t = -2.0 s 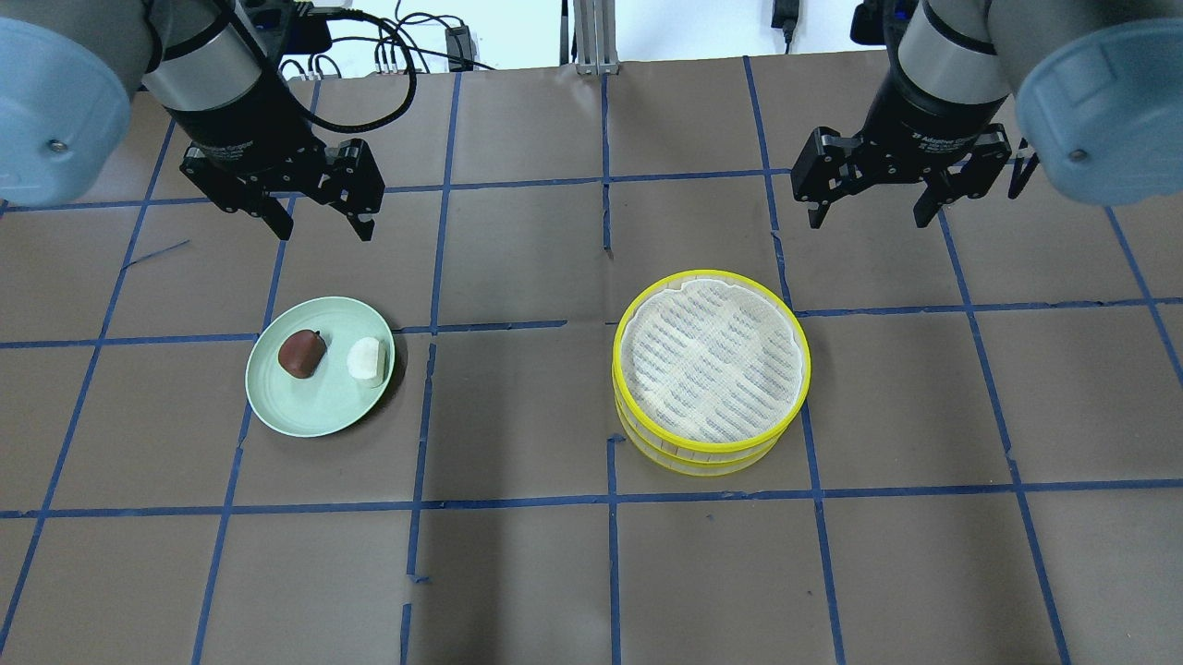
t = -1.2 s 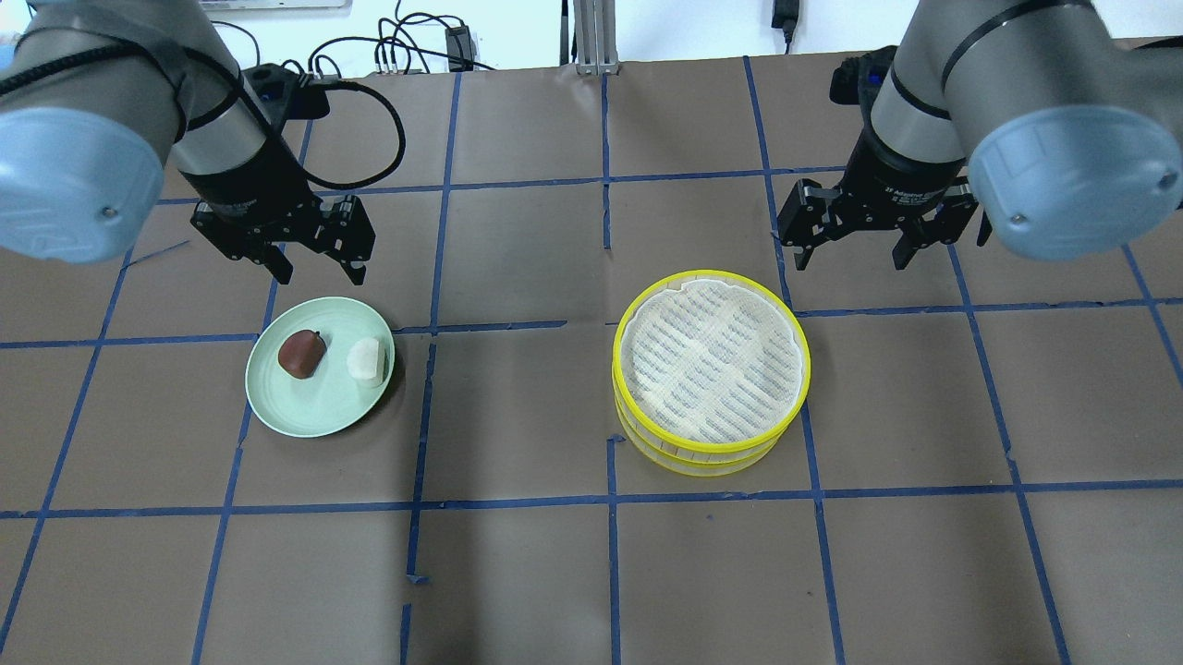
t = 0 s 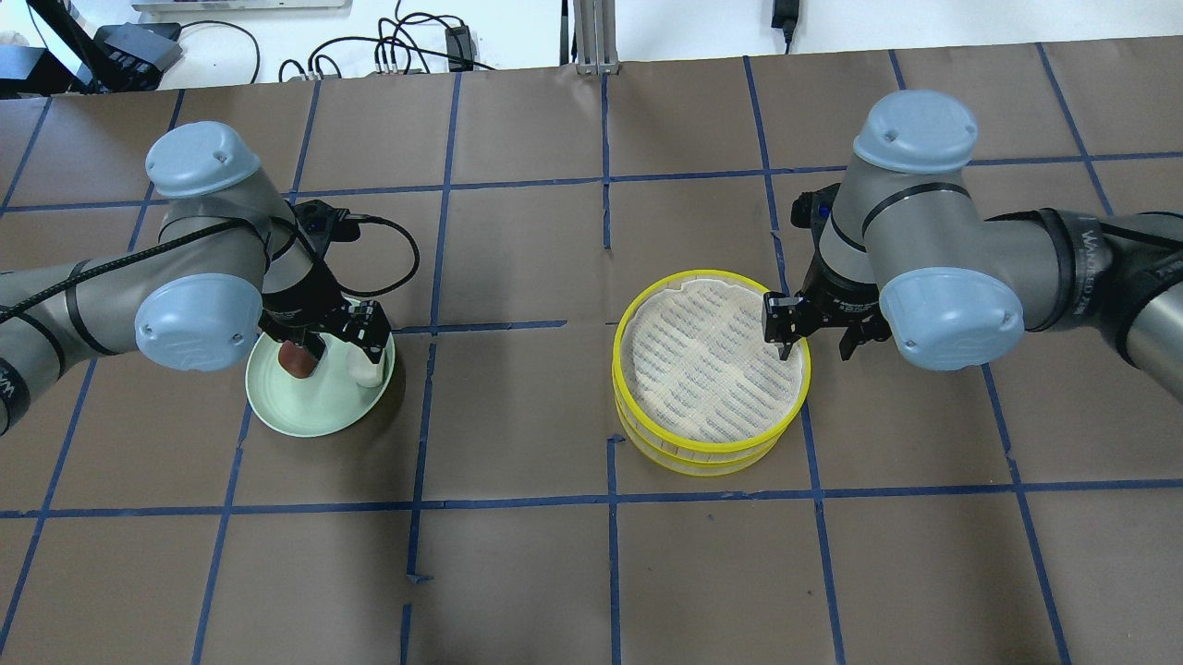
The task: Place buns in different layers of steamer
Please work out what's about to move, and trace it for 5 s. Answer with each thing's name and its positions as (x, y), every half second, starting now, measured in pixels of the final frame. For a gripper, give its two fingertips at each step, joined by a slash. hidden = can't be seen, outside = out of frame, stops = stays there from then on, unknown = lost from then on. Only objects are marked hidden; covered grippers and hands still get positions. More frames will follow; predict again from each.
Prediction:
white bun: (366, 360) (366, 360) (366, 360) (366, 360) (366, 360) hidden (458, 294) (590, 316) (667, 342) stops
yellow-rimmed steamer tray: (712, 366) (713, 362) (718, 352) (728, 328) (741, 298) (764, 282) (824, 287) (861, 297) (860, 302) (837, 310) (790, 319)
robot's left gripper: (324, 356)/(378, 358) (315, 355)/(368, 357) (321, 365)/(370, 366) (339, 378)/(376, 379) (353, 381)/(369, 381) (352, 366)/(356, 366) (396, 312)/(399, 312) (584, 318)/(587, 318) (673, 354)/(681, 352) (591, 323)/(647, 307) (430, 287)/(487, 282)
robot's right gripper: (785, 352)/(844, 352) (806, 360)/(818, 360) (809, 353)/(816, 353) (820, 325)/(828, 325) (839, 292)/(846, 292) (861, 281)/(869, 281) (932, 278)/(940, 277) (969, 282)/(977, 281) (966, 286)/(974, 285) (952, 299)/(960, 299) (895, 312)/(903, 312)

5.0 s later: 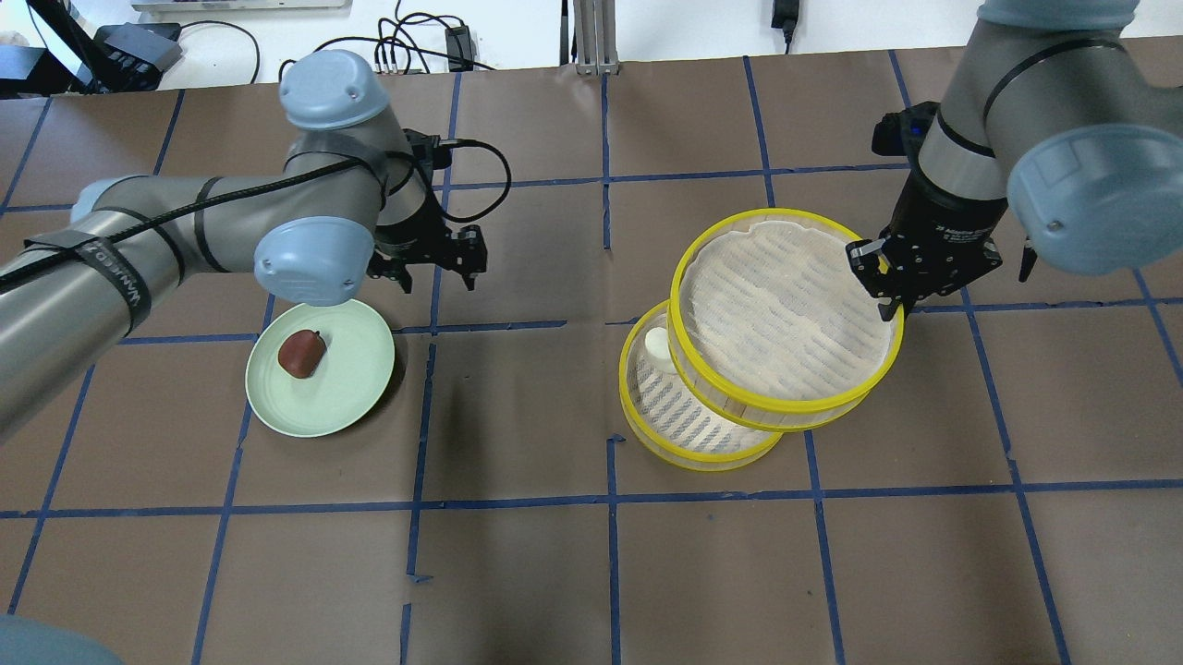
brown bun: (301, 353) (301, 353) (301, 353) (301, 353) (304, 351) (300, 340) (297, 333) (299, 331) (301, 329) (305, 325) (395, 305)
yellow-rimmed steamer tray: (786, 320) (736, 331) (721, 349) (718, 357) stops
robot's left gripper: (417, 288)/(474, 284) (307, 314)/(360, 319) (275, 341)/(324, 348) (284, 352)/(329, 359) (295, 354)/(317, 357) (292, 342)/(298, 343) (293, 327)/(297, 328) (295, 326)/(300, 326) (296, 327)/(301, 327) (298, 325)/(302, 325) (384, 296)/(389, 297)
robot's right gripper: (890, 314)/(898, 313) (833, 330)/(840, 330) (814, 350)/(822, 350) (810, 357)/(817, 357) (809, 357)/(816, 357) (814, 356)/(821, 356) (813, 354)/(820, 354) (811, 349)/(818, 349) (808, 360)/(815, 360) (800, 358)/(822, 358) (799, 306)/(878, 308)

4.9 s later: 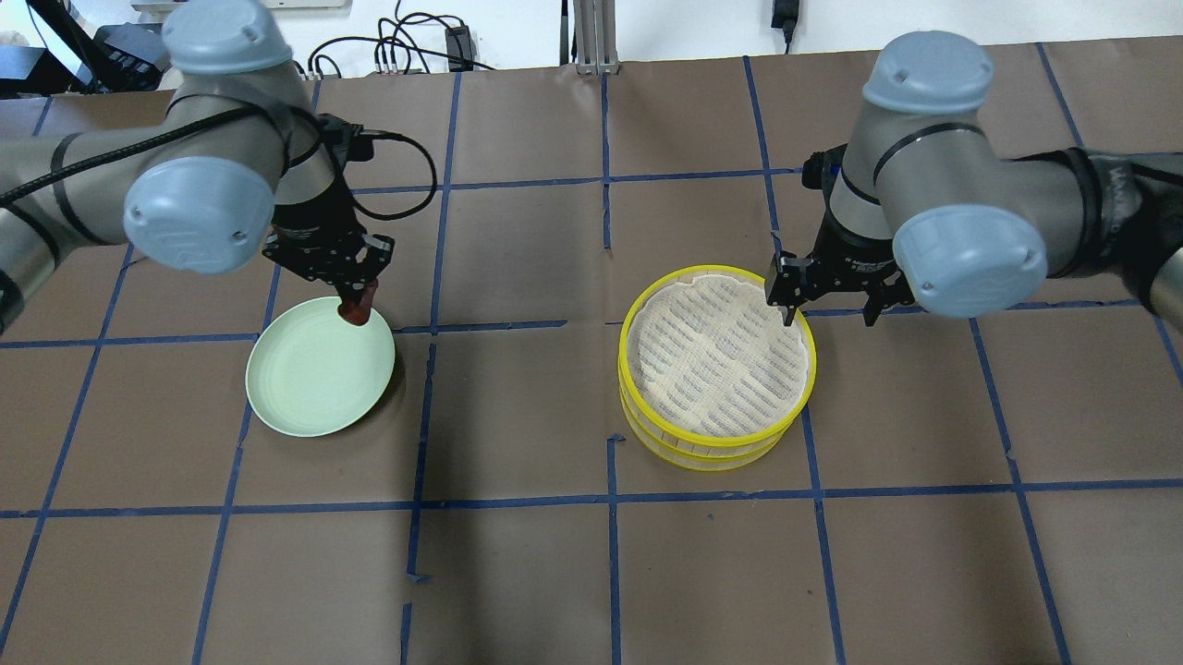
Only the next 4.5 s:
brown bun: (357, 301) (547, 319) (653, 334) (665, 353) stops
robot's left gripper: (352, 300)/(357, 301) (544, 311)/(549, 310) (664, 327)/(669, 325) (654, 346)/(694, 336) (563, 314)/(638, 300) (346, 254)/(435, 254) (251, 237)/(346, 242) stops
robot's right gripper: (792, 319)/(863, 320) (870, 254)/(962, 258) (909, 200)/(1013, 204) (914, 180)/(1020, 183) (906, 188)/(1012, 190) (882, 200)/(987, 199) (866, 204)/(970, 202) stops

